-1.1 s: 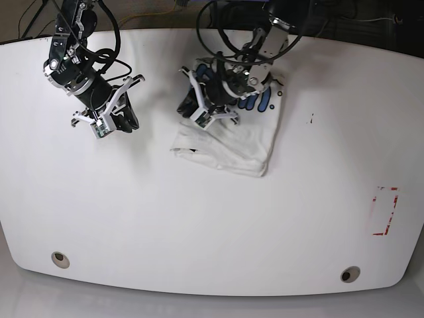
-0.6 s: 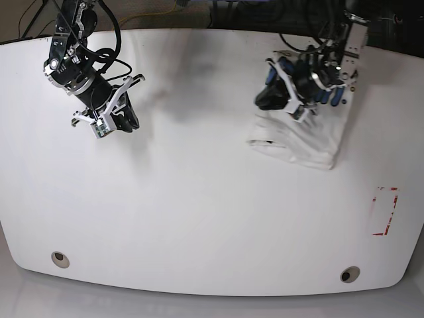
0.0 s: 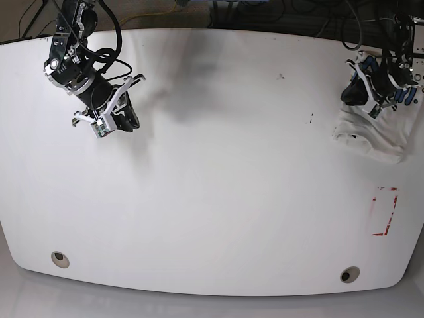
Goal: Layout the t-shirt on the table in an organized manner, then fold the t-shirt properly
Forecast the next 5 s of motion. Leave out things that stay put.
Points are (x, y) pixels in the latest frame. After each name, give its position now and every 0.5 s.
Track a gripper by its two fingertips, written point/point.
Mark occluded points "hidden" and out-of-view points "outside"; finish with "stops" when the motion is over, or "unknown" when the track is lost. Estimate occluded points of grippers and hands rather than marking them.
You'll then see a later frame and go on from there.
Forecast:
white t-shirt with blue lettering: (382, 109) (400, 110) (408, 111) stops
robot's left gripper: (349, 104)/(346, 102) (379, 107)/(376, 104) (392, 121)/(389, 119) (374, 161)/(369, 158) (329, 143)/(324, 141) (303, 72)/(298, 70) (302, 13)/(297, 11) outside outside outside outside
robot's right gripper: (137, 129)/(132, 132) (137, 128)/(132, 131) (136, 130)/(132, 133) (127, 147)/(122, 150) (108, 130)/(103, 132) (104, 75)/(100, 77) (112, 21)/(107, 22) outside outside outside outside

